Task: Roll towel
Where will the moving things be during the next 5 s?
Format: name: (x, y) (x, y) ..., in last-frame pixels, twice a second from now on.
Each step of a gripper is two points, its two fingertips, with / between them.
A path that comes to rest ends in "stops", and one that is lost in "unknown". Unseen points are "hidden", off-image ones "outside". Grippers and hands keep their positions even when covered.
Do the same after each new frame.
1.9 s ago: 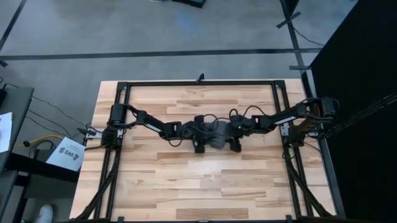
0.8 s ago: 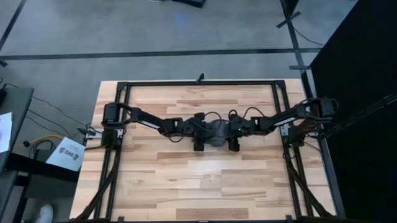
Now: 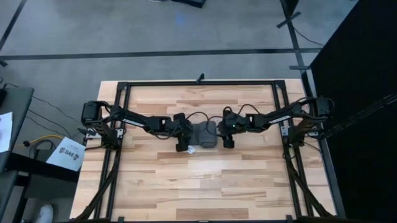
gray towel: (201, 134) (200, 134) (201, 134) (206, 134) stops
left gripper: (192, 136)/(192, 133) (192, 136)/(191, 133) (201, 134)/(201, 131) (207, 136)/(207, 133) (211, 136)/(211, 133) (212, 136)/(212, 133) (210, 136)/(210, 133) (205, 135)/(205, 132) (194, 136)/(194, 133) stops
right gripper: (216, 136)/(216, 127) (217, 136)/(217, 129) (220, 139)/(220, 134) (222, 139)/(222, 135) (223, 136)/(223, 133) stops

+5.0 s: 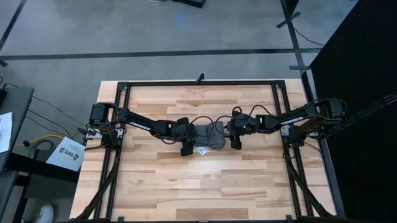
gray towel: (209, 135) (208, 135) (206, 134) (203, 134) (203, 134) (203, 134) (203, 134) (202, 134) stops
left gripper: (195, 138)/(195, 135) (197, 138)/(197, 135) (199, 138)/(198, 135) (199, 138)/(198, 135) (200, 138)/(199, 135) (204, 141)/(201, 133) (208, 141)/(202, 127) (204, 138)/(195, 125) (201, 138)/(193, 125) (198, 138)/(192, 125) (197, 138)/(191, 125)
right gripper: (223, 136)/(223, 133) (218, 135)/(218, 132) (213, 135)/(213, 131) (209, 134)/(209, 130) (208, 134)/(208, 129) (207, 134)/(207, 129) (207, 134)/(207, 129) (206, 134)/(206, 129) (202, 133)/(202, 129) (198, 133)/(198, 128) (196, 133)/(197, 129)

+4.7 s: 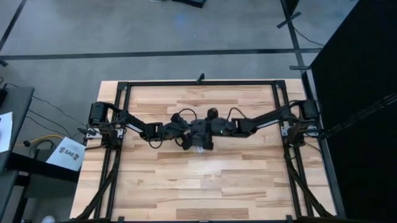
left gripper: (197, 138)/(191, 125) (197, 138)/(191, 125) (197, 138)/(191, 125) (198, 138)/(191, 125) (198, 138)/(192, 125) (196, 137)/(193, 126) (197, 140)/(193, 131) (194, 140)/(191, 132) (179, 133)/(176, 125) (166, 121)/(165, 116) (158, 113)/(158, 111)
right gripper: (196, 133)/(197, 128) (196, 133)/(197, 129) (197, 134)/(197, 130) (197, 133)/(198, 129) (198, 132)/(199, 128) (198, 131)/(199, 128) (198, 129)/(199, 126) (202, 122)/(202, 120) (226, 127)/(226, 126) (239, 120)/(239, 119) (246, 116)/(246, 115)

